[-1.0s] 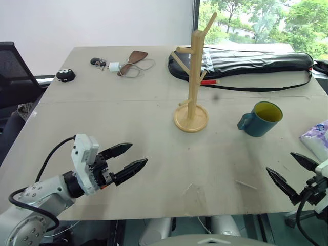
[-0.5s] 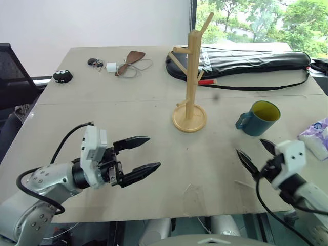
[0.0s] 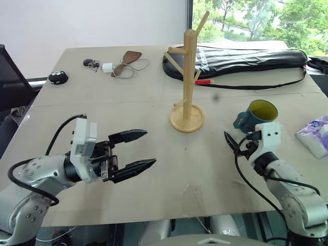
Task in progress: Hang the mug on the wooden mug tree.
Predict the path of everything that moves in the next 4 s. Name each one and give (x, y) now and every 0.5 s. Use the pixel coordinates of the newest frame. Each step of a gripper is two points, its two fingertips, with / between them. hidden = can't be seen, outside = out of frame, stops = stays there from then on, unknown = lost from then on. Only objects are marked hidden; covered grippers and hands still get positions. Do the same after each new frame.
teal mug with yellow interior: (257, 117) (257, 117) (258, 116) (258, 114) (254, 102) (242, 85) (225, 76) (208, 89) (210, 99)
left gripper: (148, 132)/(156, 160) (146, 131)/(156, 158) (146, 132)/(157, 158) (145, 130)/(158, 155) (132, 129)/(145, 157) (117, 130)/(129, 162) (116, 126)/(130, 156) (120, 125)/(135, 153) (130, 136)/(146, 159)
right gripper: (224, 131)/(248, 128) (221, 128)/(245, 124) (222, 124)/(246, 121) (228, 119)/(251, 116) (229, 114)/(249, 108) (217, 106)/(236, 98) (203, 100)/(219, 92) (194, 103)/(203, 92) (219, 134)/(232, 110)

